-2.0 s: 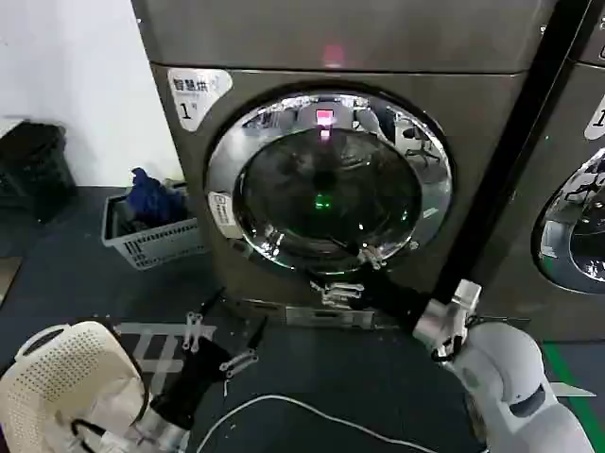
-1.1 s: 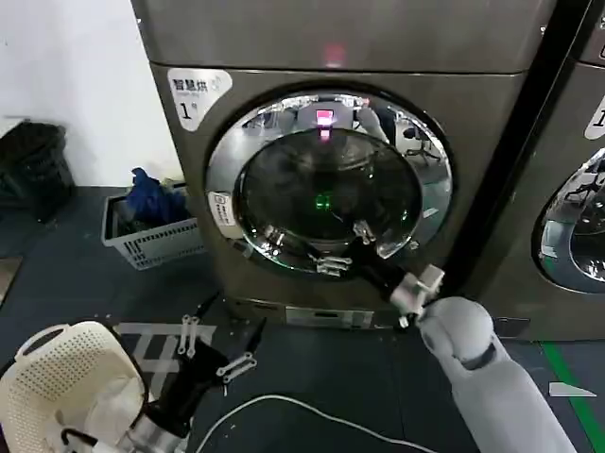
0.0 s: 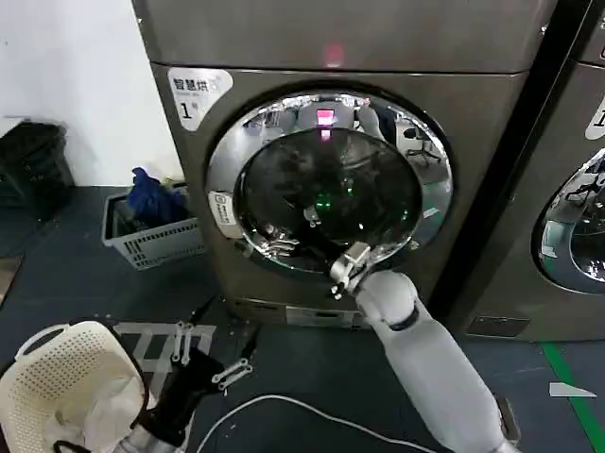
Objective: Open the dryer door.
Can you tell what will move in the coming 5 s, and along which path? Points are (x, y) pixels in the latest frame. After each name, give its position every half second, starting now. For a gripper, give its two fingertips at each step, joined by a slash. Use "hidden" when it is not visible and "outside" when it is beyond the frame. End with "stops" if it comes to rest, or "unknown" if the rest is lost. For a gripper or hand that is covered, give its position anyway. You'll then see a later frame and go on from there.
round chrome and glass dryer door: (329, 182) (329, 182) (329, 182) (329, 182) (328, 191) (327, 200) (327, 222) (333, 240) (341, 253) (348, 262) (368, 278)
left gripper: (215, 295)/(261, 324) (213, 298)/(260, 327) (208, 301)/(255, 329) (202, 304)/(252, 330) (176, 300)/(224, 326) (150, 296)/(196, 322) (124, 280)/(174, 302) (125, 262)/(174, 284) (177, 253)/(222, 276) (260, 253)/(296, 284) (322, 260)/(354, 299)
right gripper: (253, 226)/(285, 198) (235, 225)/(267, 195) (224, 224)/(252, 197) (218, 227)/(244, 200) (223, 261)/(240, 222) (227, 295)/(235, 244) (253, 334)/(249, 276) (289, 386)/(271, 318) (347, 381)/(360, 314) outside outside

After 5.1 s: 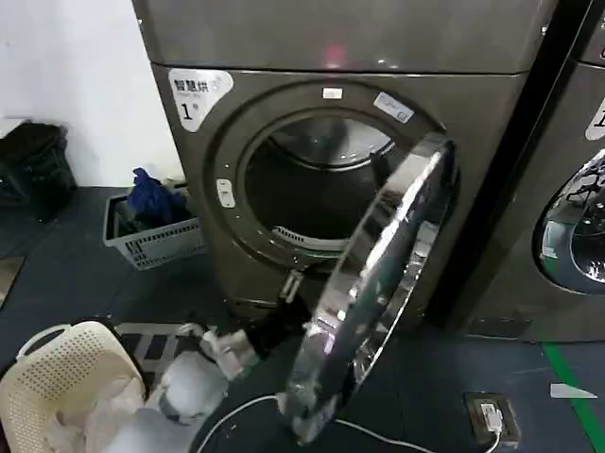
round chrome and glass dryer door: (372, 281) (510, 308) (538, 294) (565, 280) (566, 276) (566, 272) stops
left gripper: (333, 261)/(364, 302) (402, 269)/(429, 320) (460, 268)/(487, 319) (518, 266)/(544, 317) (501, 276)/(525, 329) (485, 286)/(506, 340) (412, 294)/(428, 348) (300, 308)/(297, 349) (197, 323)/(188, 337) (125, 351)/(103, 360) (85, 374)/(46, 392)

